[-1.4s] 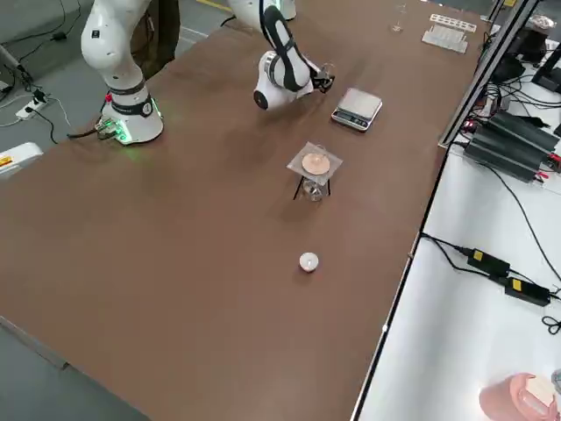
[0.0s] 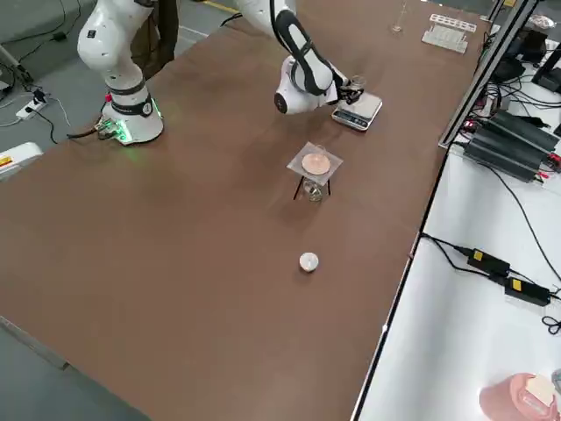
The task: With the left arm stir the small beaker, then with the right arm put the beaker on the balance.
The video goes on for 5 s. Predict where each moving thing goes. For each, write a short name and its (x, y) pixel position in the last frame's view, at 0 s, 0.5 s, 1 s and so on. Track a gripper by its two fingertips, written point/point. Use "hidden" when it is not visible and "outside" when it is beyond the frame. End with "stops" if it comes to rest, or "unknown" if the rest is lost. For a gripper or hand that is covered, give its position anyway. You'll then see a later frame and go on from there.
robot's right gripper: (360, 90)/(351, 83) (366, 94)/(357, 86) (365, 98)/(356, 90) (367, 102)/(352, 89) (362, 110)/(349, 97) (364, 103)/(351, 89) (368, 93)/(352, 82) (370, 85)/(356, 70) (370, 80)/(361, 58) (366, 71)/(364, 45) (353, 58)/(360, 30)

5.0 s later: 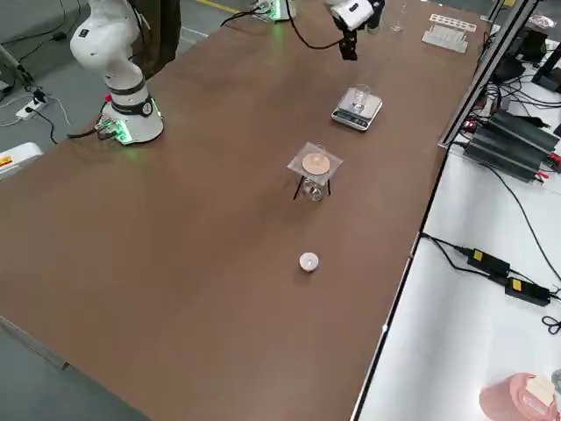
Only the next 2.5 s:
robot's right gripper: (353, 58)/(360, 30) (328, 56)/(341, 32) (317, 55)/(330, 35) (299, 48)/(319, 29) (286, 48)/(310, 30) (282, 58)/(306, 41)

